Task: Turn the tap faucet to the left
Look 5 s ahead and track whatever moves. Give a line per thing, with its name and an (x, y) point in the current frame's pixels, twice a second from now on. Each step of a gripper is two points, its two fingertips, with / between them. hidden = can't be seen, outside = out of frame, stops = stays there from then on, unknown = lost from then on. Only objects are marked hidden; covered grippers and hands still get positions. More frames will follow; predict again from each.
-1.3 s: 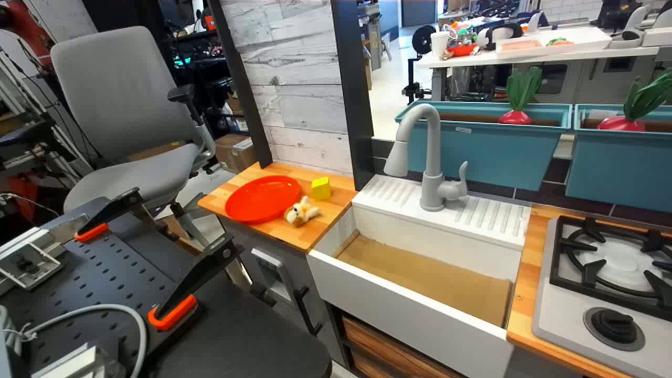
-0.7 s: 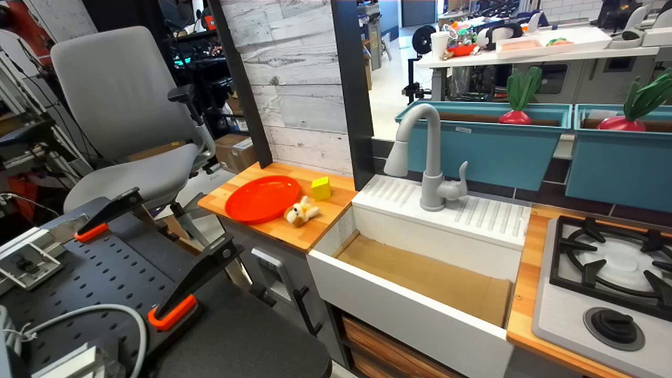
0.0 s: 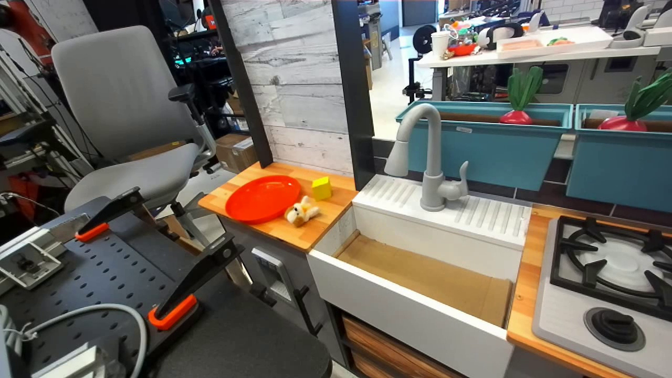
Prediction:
gripper: outside outside (341, 9)/(315, 9) (360, 47)/(332, 43) (378, 50)/(341, 52) (408, 82)/(363, 81) (427, 118)/(380, 111) (422, 133)/(388, 124) (412, 139)/(401, 136) (411, 139)/(401, 136) (404, 137)/(395, 133)

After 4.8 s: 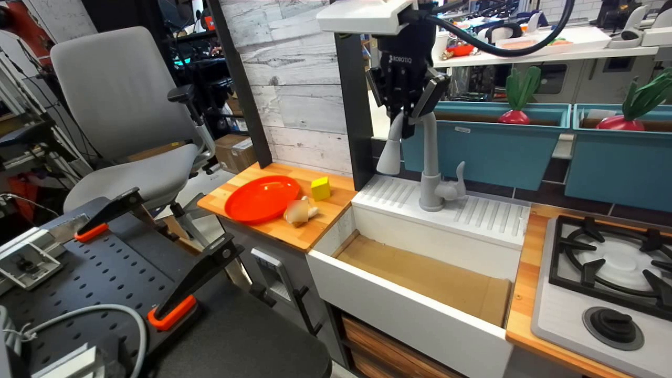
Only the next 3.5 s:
gripper: (408, 138)/(398, 134) (401, 135)/(393, 129) (397, 132)/(391, 126) (397, 127)/(393, 120) (394, 135)/(387, 116) (396, 135)/(383, 106) (387, 147)/(371, 118) (364, 163)/(343, 136)

